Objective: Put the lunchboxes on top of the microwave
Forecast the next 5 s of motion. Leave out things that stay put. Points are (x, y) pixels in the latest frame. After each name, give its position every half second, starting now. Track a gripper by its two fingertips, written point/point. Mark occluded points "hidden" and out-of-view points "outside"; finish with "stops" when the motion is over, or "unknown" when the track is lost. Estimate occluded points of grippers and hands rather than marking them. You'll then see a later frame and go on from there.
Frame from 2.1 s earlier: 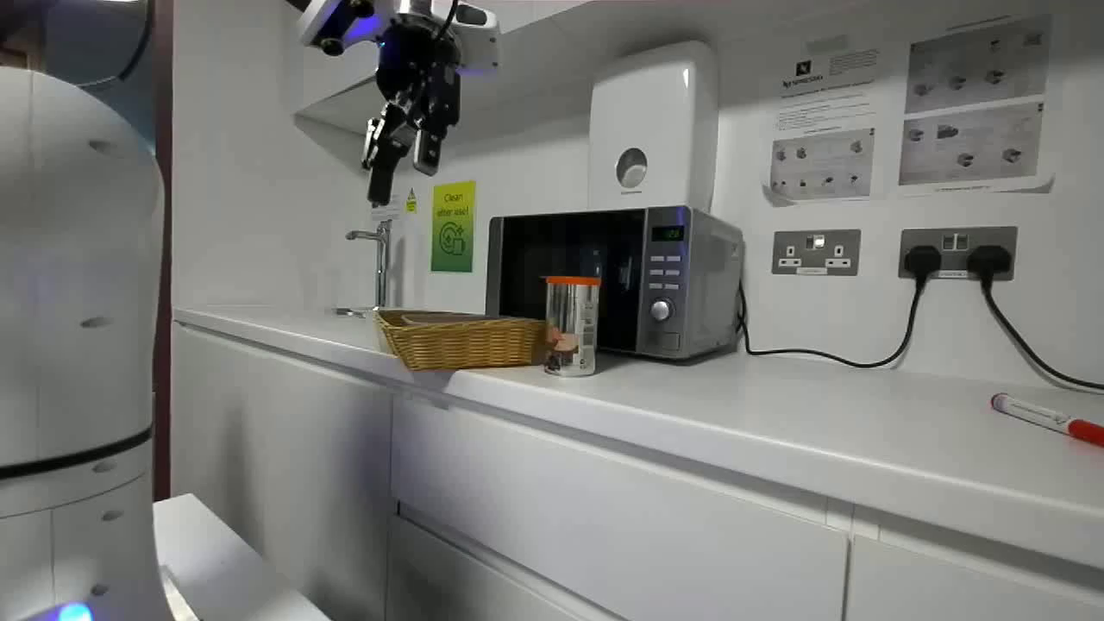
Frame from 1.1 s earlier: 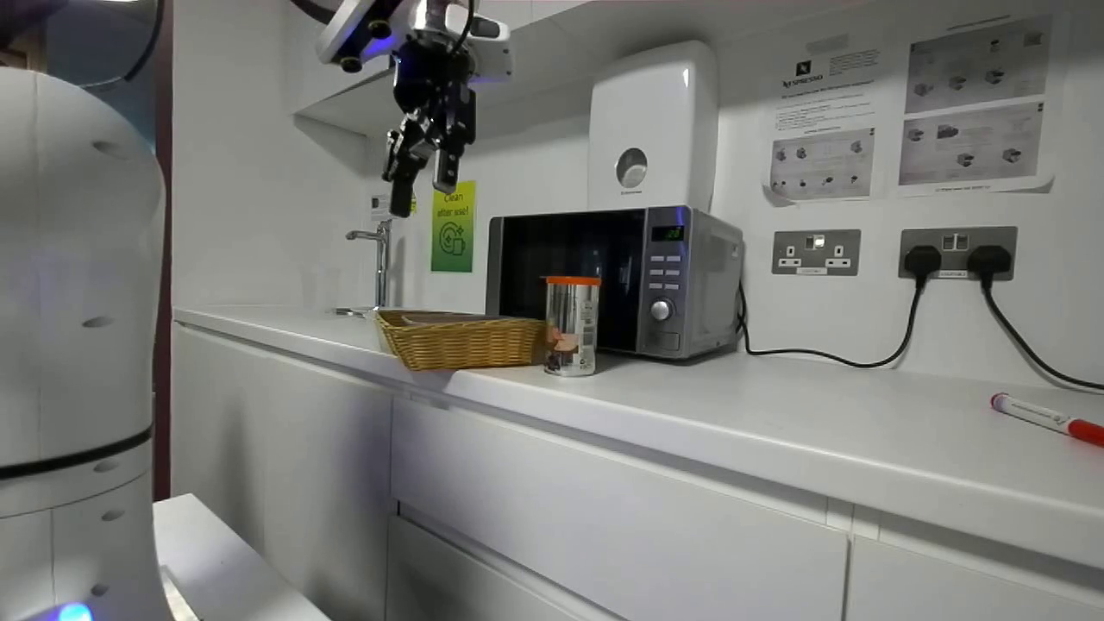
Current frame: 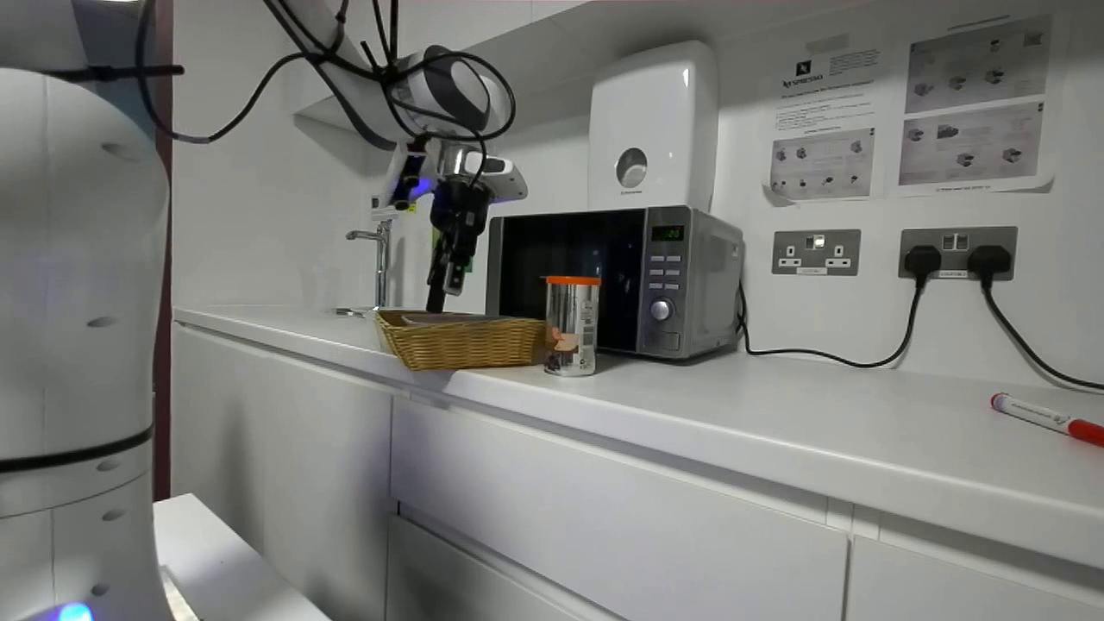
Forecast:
wicker basket: (466, 340) (466, 340) (474, 340) (482, 339) (490, 327) (511, 283) (518, 240) (512, 217) (493, 202) (488, 173) (500, 165)
gripper: (454, 295)/(436, 312) (455, 324)/(448, 333) (453, 335)/(453, 335) (453, 334)/(453, 334) (459, 326)/(459, 326) (505, 259)/(503, 260) (520, 205)/(517, 207) (527, 181)/(524, 184) (507, 167)/(502, 170) (505, 135)/(501, 138) (519, 127)/(514, 131)

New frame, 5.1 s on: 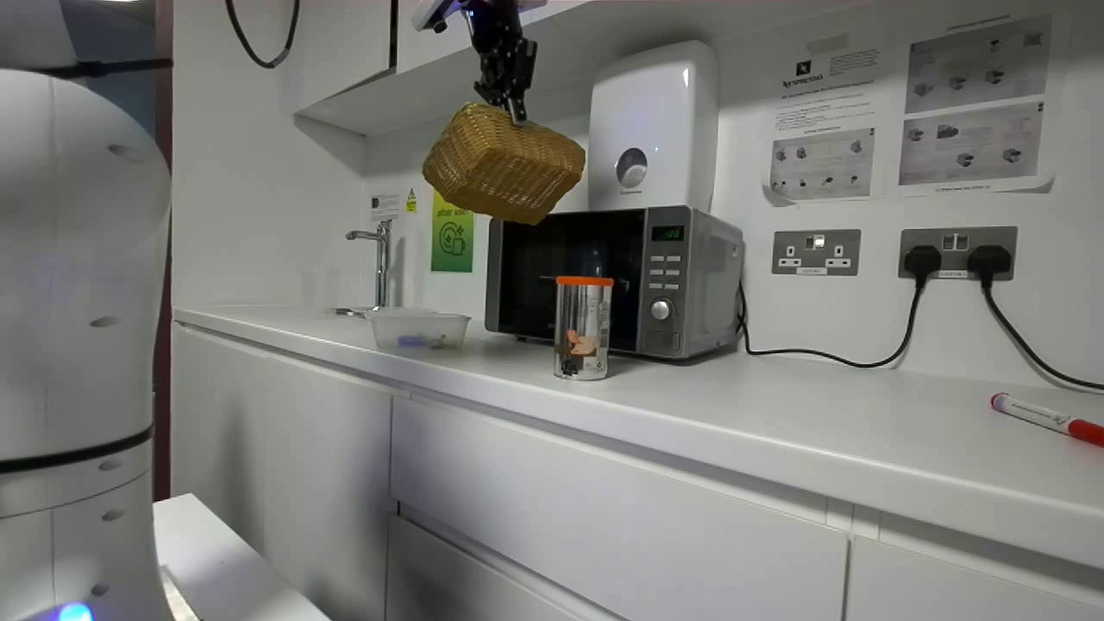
wicker basket: (502, 164) (525, 163) (530, 169) (532, 163) (534, 156) (536, 151) (540, 144) (571, 150) (602, 165) (613, 178) (599, 187)
clear plastic lunchbox: hidden hidden (545, 157) (552, 152) (558, 147) (560, 139) (560, 132) (584, 132) (609, 141) (616, 154) (603, 170)
gripper: (522, 127)/(517, 131) (546, 127)/(541, 131) (560, 146)/(555, 148) (564, 149)/(560, 151) (557, 133)/(555, 136) (556, 123)/(554, 125) (553, 108)/(551, 110) (575, 106)/(574, 109) (600, 132)/(600, 135) (595, 156)/(596, 159) (577, 175)/(579, 178)

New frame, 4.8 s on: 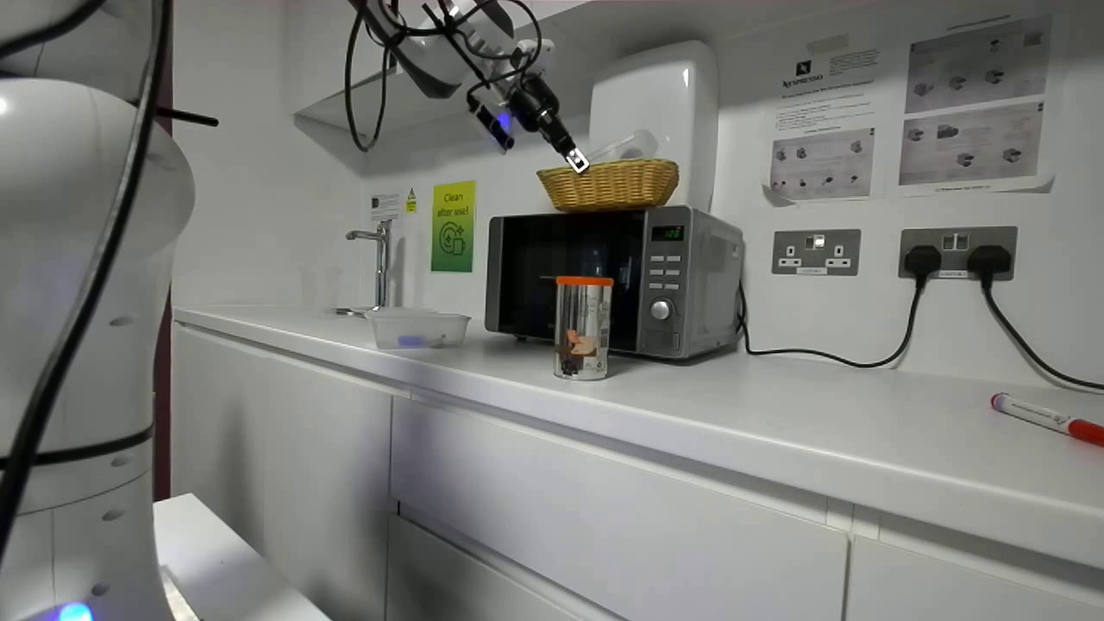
wicker basket: (609, 185) (585, 191) stops
clear plastic lunchbox: (612, 164) (588, 178) stops
gripper: (586, 170)/(587, 173) (562, 184)/(563, 186) (554, 187)/(556, 189) (556, 180)/(558, 181) (551, 182)/(553, 183) (557, 183)/(558, 185) (559, 184)/(559, 185) (560, 202)/(564, 208) (568, 184)/(573, 197) (570, 152)/(570, 169) (554, 104)/(541, 136)

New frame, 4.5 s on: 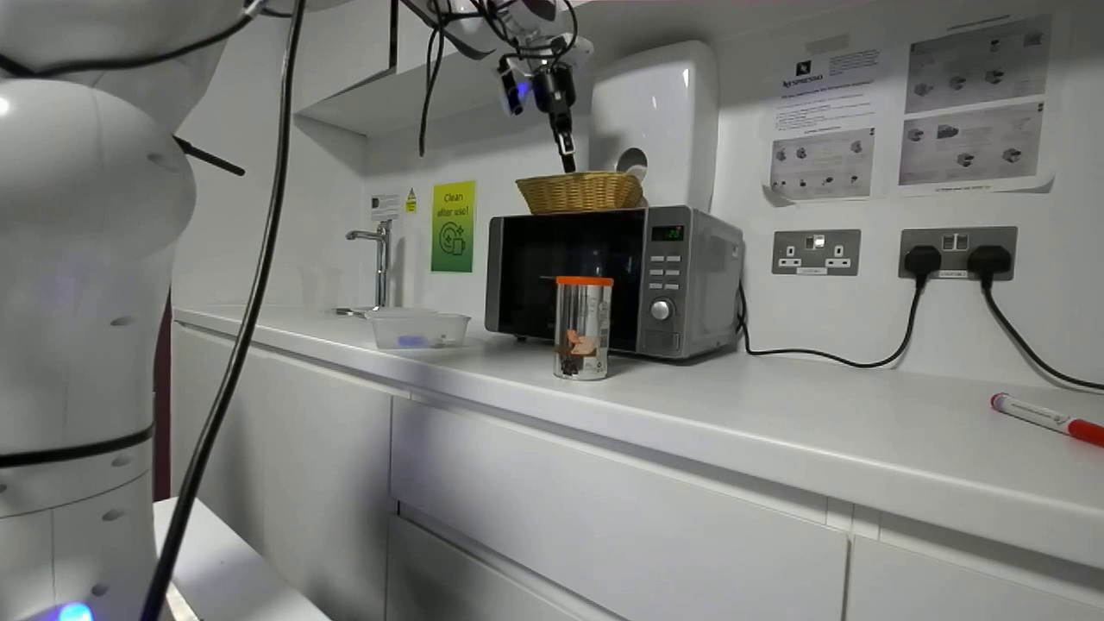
clear lunchbox with coffee pods: (419, 328) (419, 328) (419, 328) (419, 328) (419, 328) (419, 328) (419, 328) (419, 328) (419, 328) (422, 328) (442, 324)
gripper: (571, 155)/(571, 172) (556, 106)/(543, 137) (520, 117)/(496, 152) (464, 203)/(432, 229) (423, 291)/(391, 308) (446, 269)/(419, 282) (442, 274)/(419, 282) (435, 302)/(412, 306) (421, 324)/(398, 326) (413, 337)/(399, 337) (437, 325)/(435, 325)

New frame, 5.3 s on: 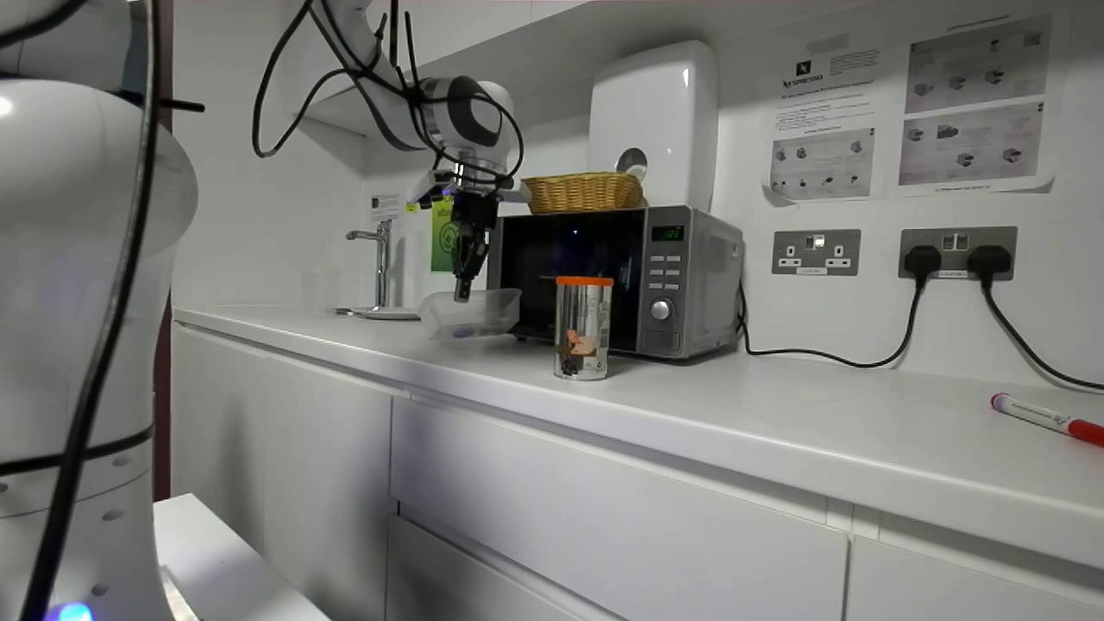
clear lunchbox with coffee pods: (469, 314) (492, 265) (509, 219) (511, 181) (519, 152) (534, 145) (556, 139) (573, 138) (574, 153) (573, 165) (572, 177)
gripper: (463, 303)/(462, 303) (490, 266)/(489, 266) (498, 199)/(497, 200) (501, 160)/(500, 161) (511, 132)/(510, 134) (522, 130)/(521, 130) (535, 124)/(534, 125) (557, 129)/(557, 129) (556, 147)/(556, 147) (558, 160)/(558, 159) (553, 173)/(553, 172)

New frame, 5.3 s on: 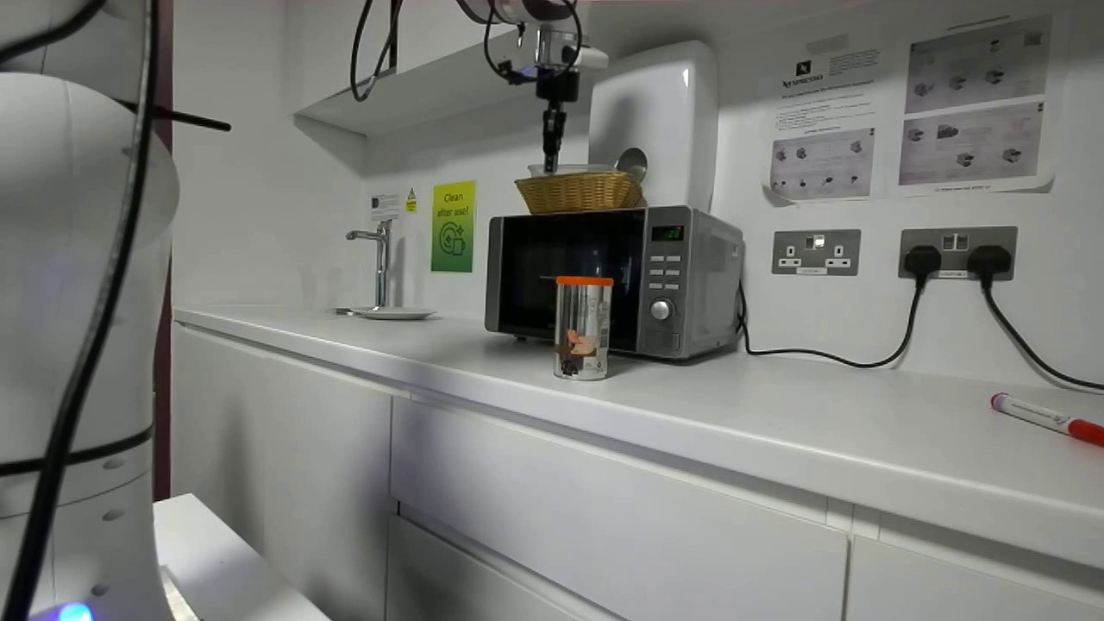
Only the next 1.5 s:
gripper: (550, 176)/(552, 173) (550, 172)/(552, 168) (537, 143)/(529, 158) (518, 147)/(491, 164)

